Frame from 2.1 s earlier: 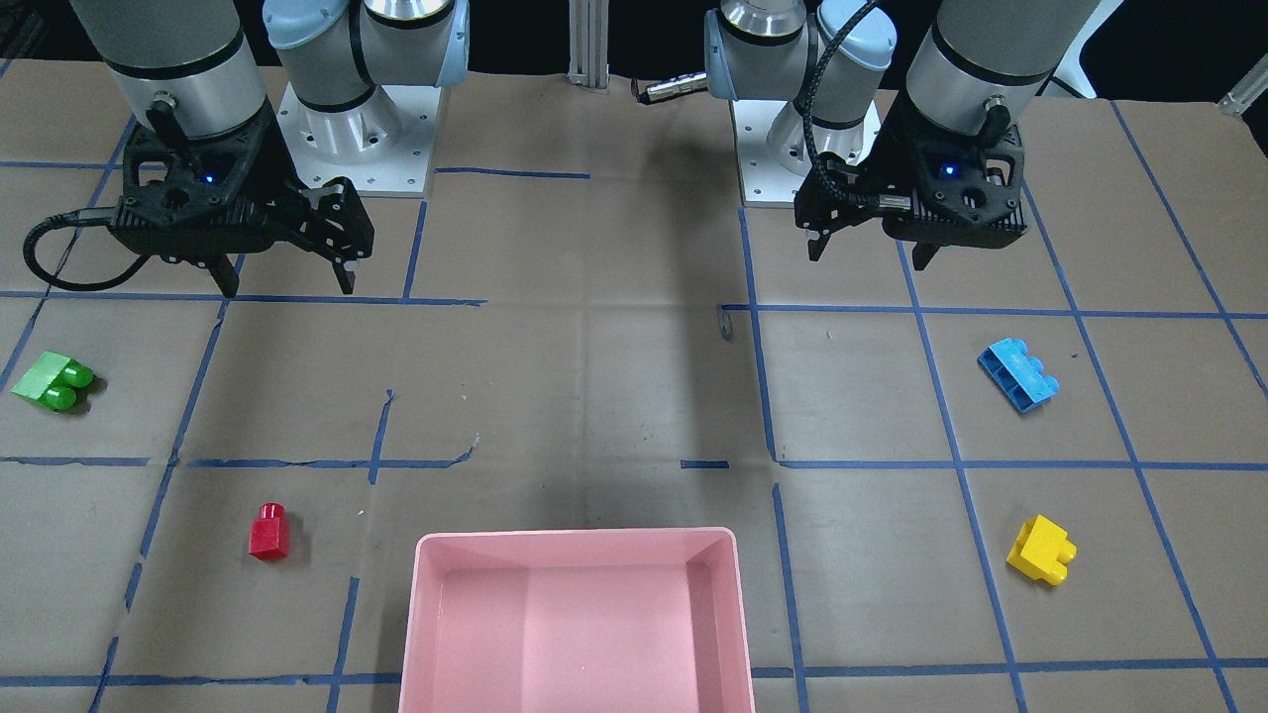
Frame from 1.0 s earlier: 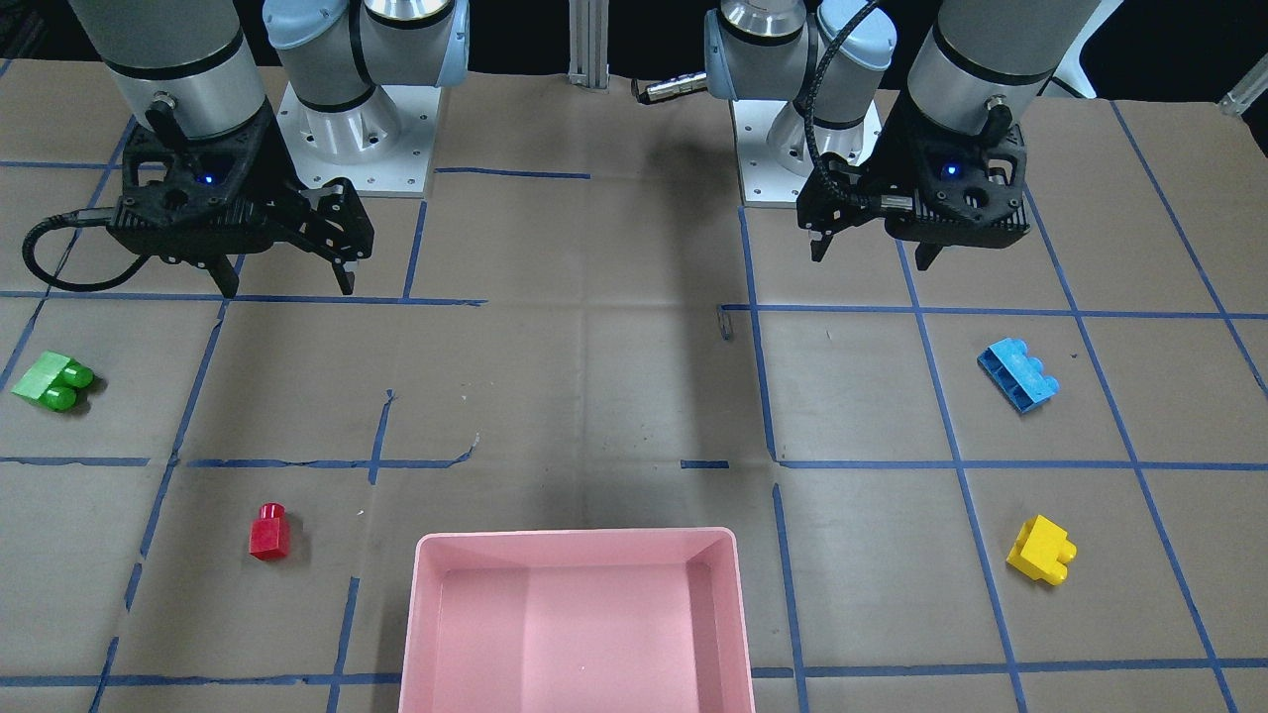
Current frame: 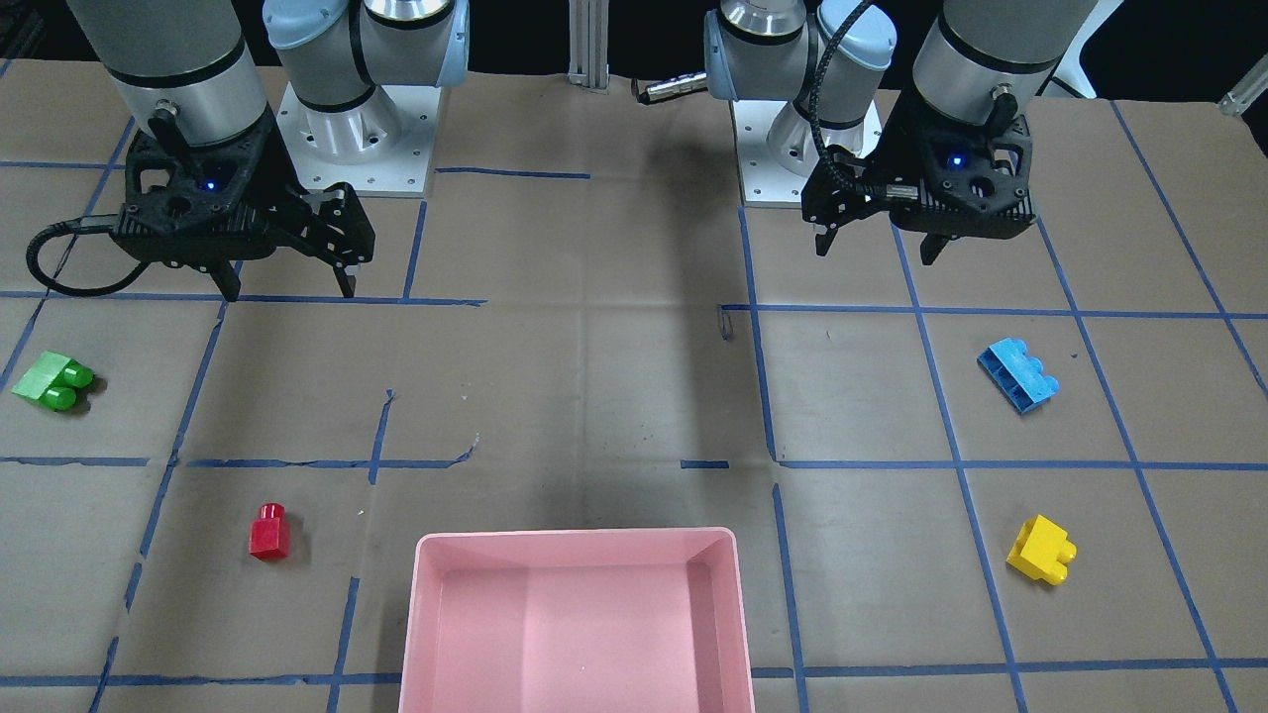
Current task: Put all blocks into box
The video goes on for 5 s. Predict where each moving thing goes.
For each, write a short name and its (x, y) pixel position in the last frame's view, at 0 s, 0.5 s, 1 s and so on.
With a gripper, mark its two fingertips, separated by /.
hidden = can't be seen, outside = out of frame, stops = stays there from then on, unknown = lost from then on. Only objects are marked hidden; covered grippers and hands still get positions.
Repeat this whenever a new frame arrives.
robot's left gripper: (915, 265)/(820, 256) (989, 267)/(896, 267) (1129, 269)/(1048, 280) (1180, 250)/(1116, 268) (1170, 238)/(1116, 259) (1125, 270)/(1077, 294) (1083, 329)/(1039, 354) (1063, 355)/(1020, 380) (1047, 369)/(1006, 394) (1037, 370)/(998, 393) (1033, 373)/(1005, 390)
robot's right gripper: (348, 294)/(243, 296) (349, 295)/(243, 297) (343, 299)/(238, 300) (320, 294)/(214, 297) (313, 264)/(211, 278) (162, 257)/(57, 278) (37, 278)/outside (66, 311)/outside (77, 342)/(5, 333) (71, 367)/(2, 356) (78, 374)/(10, 364)

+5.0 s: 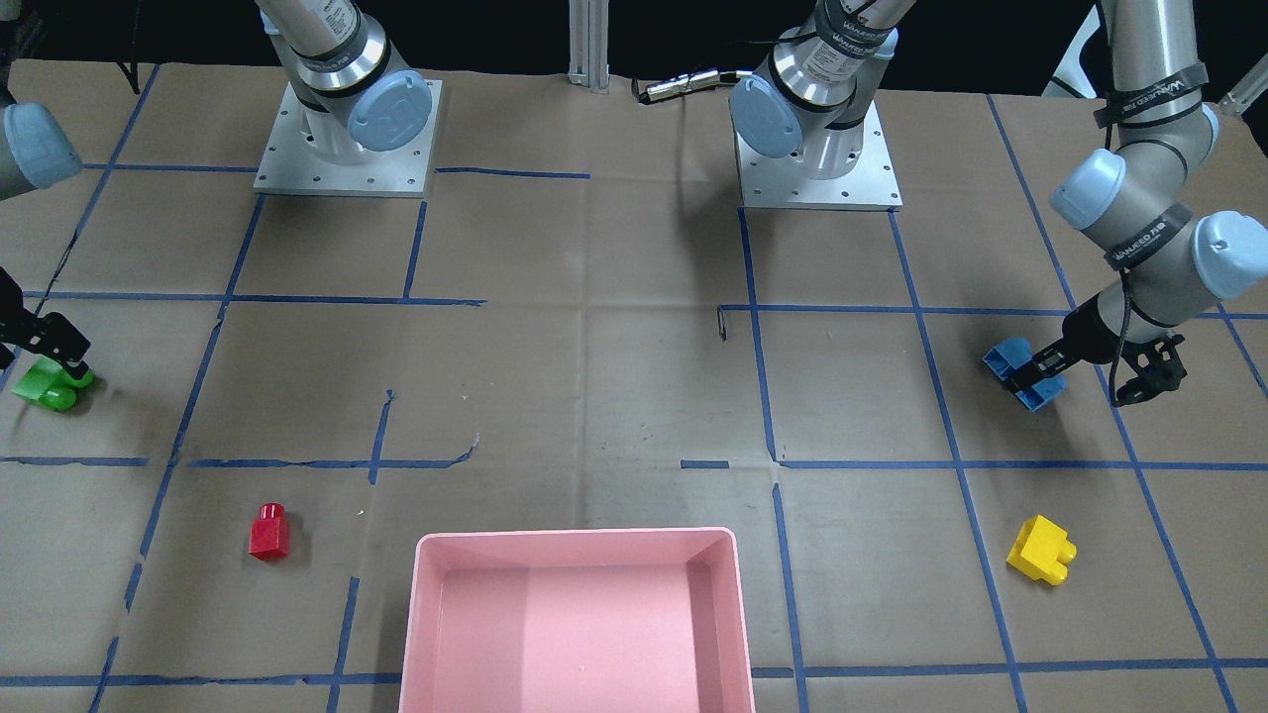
blue block: (1024, 374) (1078, 348) (1132, 322) (1018, 369) (781, 470) (707, 545) (663, 615) (646, 664) stops
green block: (54, 382) (45, 382) (36, 382) hidden hidden hidden hidden (217, 497) (344, 561) (454, 611) (531, 649)
robot's left gripper: (1033, 373)/(1006, 390) (1089, 362)/(1056, 378) (1170, 320)/(1126, 332) (1084, 366)/(1026, 364) (829, 475)/(764, 467) (658, 589)/(597, 586) (671, 639)/(601, 637) (750, 591)/(649, 592) (950, 474)/(837, 473) (1154, 437)/(1045, 414) (1255, 459)/(1156, 408)
robot's right gripper: (78, 375)/(10, 364) (81, 384)/(15, 373) (71, 385)/(25, 377) (45, 386)/outside outside (61, 447)/outside (203, 468)/(138, 496) (251, 478)/(187, 511) (386, 540)/(328, 587) (526, 598)/(476, 648) (562, 612)/(502, 676)

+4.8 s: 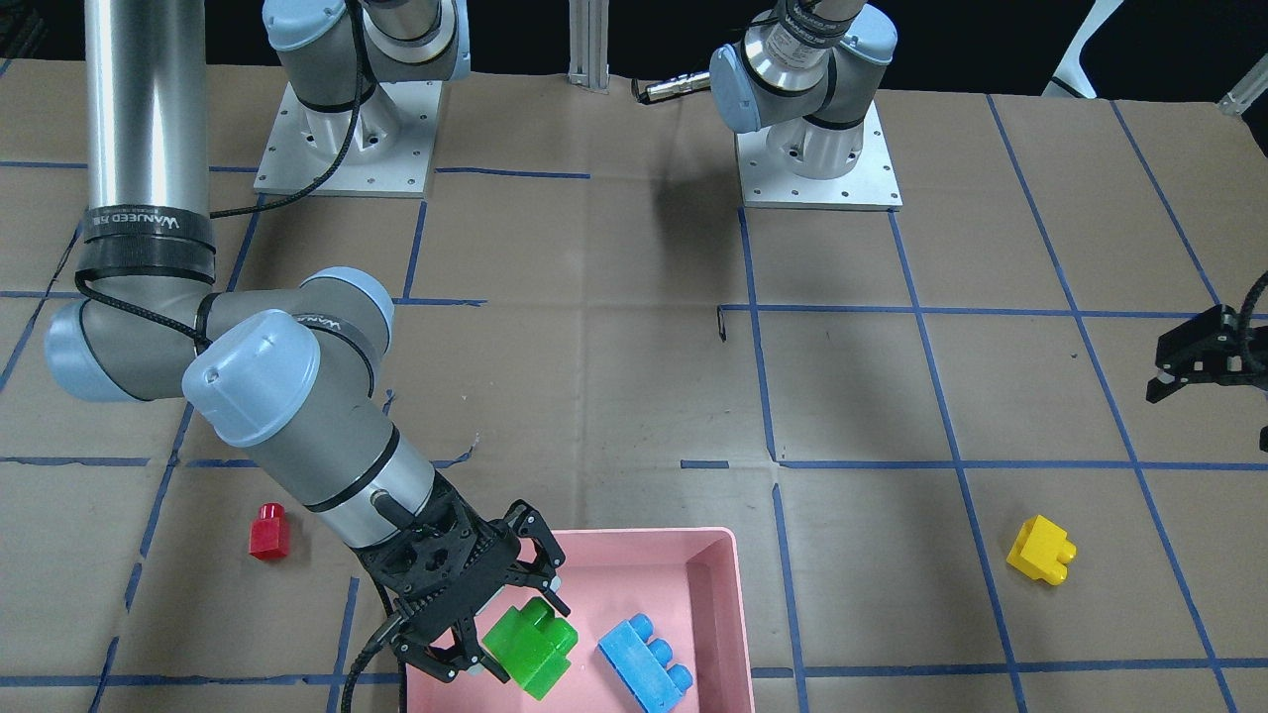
green block: (529, 646) (536, 655) (542, 665) stops
yellow block: (1040, 551) (1040, 551) (1040, 551) (1040, 551) (1040, 551) (1036, 553) (1040, 557) (1053, 565) (1040, 593) (930, 617) (721, 636)
red block: (269, 531) (269, 531) (269, 531) (269, 531) (269, 531) (269, 531) (269, 531) (267, 532) (235, 543) (212, 556) (326, 601)
robot's left gripper: (1245, 447)/(1142, 403) (1231, 504)/(1140, 448) (1152, 558)/(1077, 507) (1098, 566)/(1028, 522) (1077, 577)/(1010, 533) (1050, 578)/(994, 540) (1048, 578)/(1004, 549) (1071, 586)/(1025, 556) (1116, 610)/(1058, 578) (954, 629)/(890, 613) (720, 643)/(658, 644)
robot's right gripper: (558, 615)/(508, 668) (558, 603)/(481, 683) (388, 595)/(287, 661) (259, 554)/(152, 581) (289, 531)/(202, 544) (291, 519)/(212, 528) (297, 524)/(220, 532) (294, 531)/(233, 537) (277, 540)/(247, 543) (234, 551)/(196, 557) (351, 588)/(313, 601)

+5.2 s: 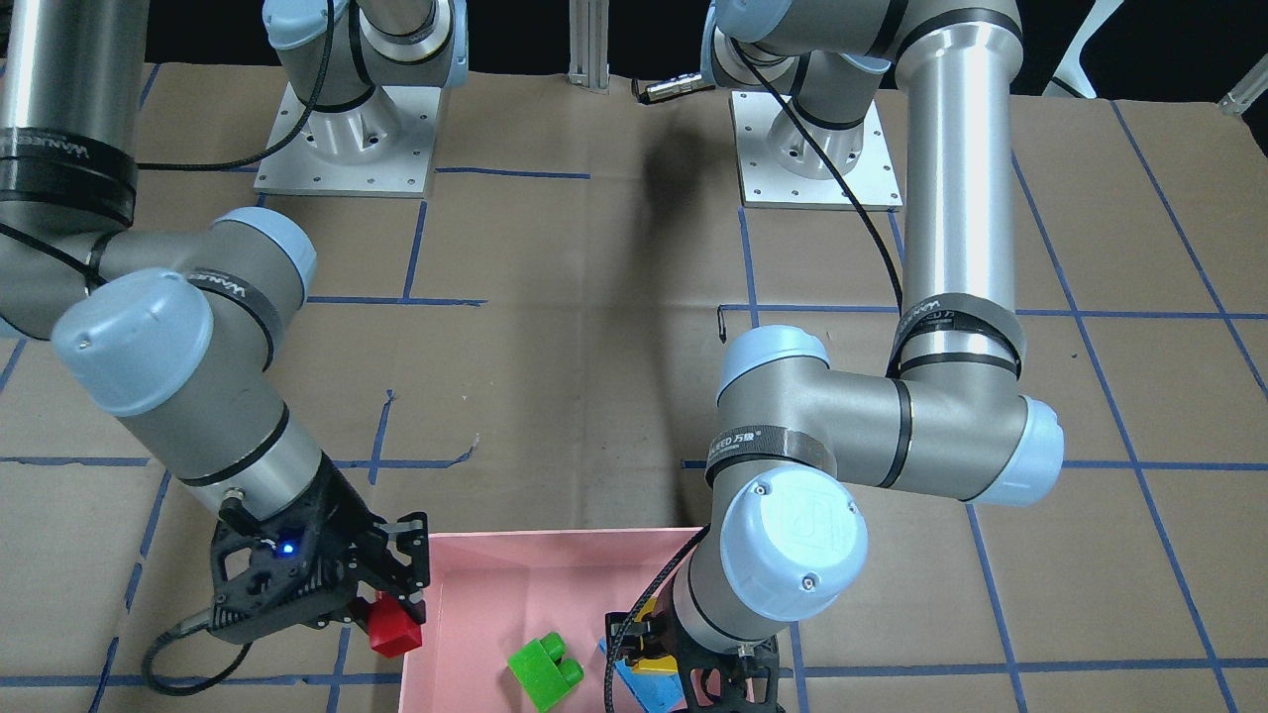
yellow block: (658, 644) (676, 628) (694, 613) stops
red block: (392, 624) (465, 608) (538, 591) (571, 586) stops
robot's left gripper: (692, 650)/(631, 653) (730, 641)/(642, 648) (875, 569)/(783, 578) (938, 404)/(851, 416) (932, 304)/(839, 316) (934, 287)/(839, 297) stops
robot's right gripper: (411, 612)/(375, 626) (496, 638)/(455, 654) (534, 620)/(448, 654) (527, 620)/(440, 654) (478, 602)/(380, 646) (392, 486)/(287, 522) (327, 333)/(215, 351) (400, 232)/(304, 234) (412, 202)/(323, 201) stops

